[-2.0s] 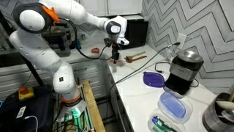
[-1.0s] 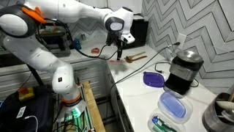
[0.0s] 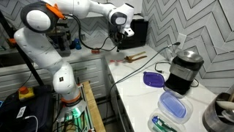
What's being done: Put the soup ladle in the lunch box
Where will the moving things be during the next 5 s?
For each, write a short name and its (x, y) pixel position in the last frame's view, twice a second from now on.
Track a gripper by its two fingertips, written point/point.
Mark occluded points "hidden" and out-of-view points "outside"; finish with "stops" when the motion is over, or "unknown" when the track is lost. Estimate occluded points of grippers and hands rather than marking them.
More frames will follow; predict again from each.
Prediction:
brown wooden ladle: (135, 59) (135, 59) (135, 59) (135, 59) (135, 59) (135, 59) (135, 59) (135, 59) (136, 59) (135, 54) (134, 53)
gripper: (118, 52)/(118, 46) (131, 51)/(129, 46) (137, 53)/(134, 48) (137, 52)/(134, 48) (137, 52)/(133, 48) (140, 57)/(136, 54) (141, 59)/(136, 56) (139, 61)/(137, 59) (139, 60)/(138, 59) (139, 53)/(138, 52) (135, 51)/(134, 50)

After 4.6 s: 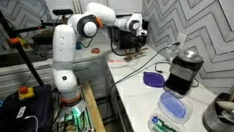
brown wooden ladle: (134, 53) (134, 54) (133, 54) (138, 58) (143, 62) (147, 66) (147, 70) (147, 73) (147, 76) (149, 78) (156, 80)
gripper: (138, 53)/(137, 52) (135, 51)/(134, 50) (136, 54)/(135, 53) (145, 60)/(144, 59) (149, 68)/(147, 67) (151, 63)/(148, 63) (147, 60)/(145, 61) (147, 65)/(145, 65) (151, 71)/(148, 71) (150, 70)/(147, 71) (159, 74)/(156, 75)

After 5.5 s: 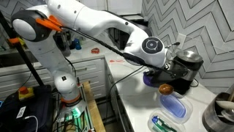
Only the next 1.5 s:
brown wooden ladle: (164, 84) (168, 90) (173, 96) (176, 101)
gripper: (159, 75)/(156, 76) (167, 76)/(164, 77) (170, 83)/(167, 84) (172, 88)/(168, 89)

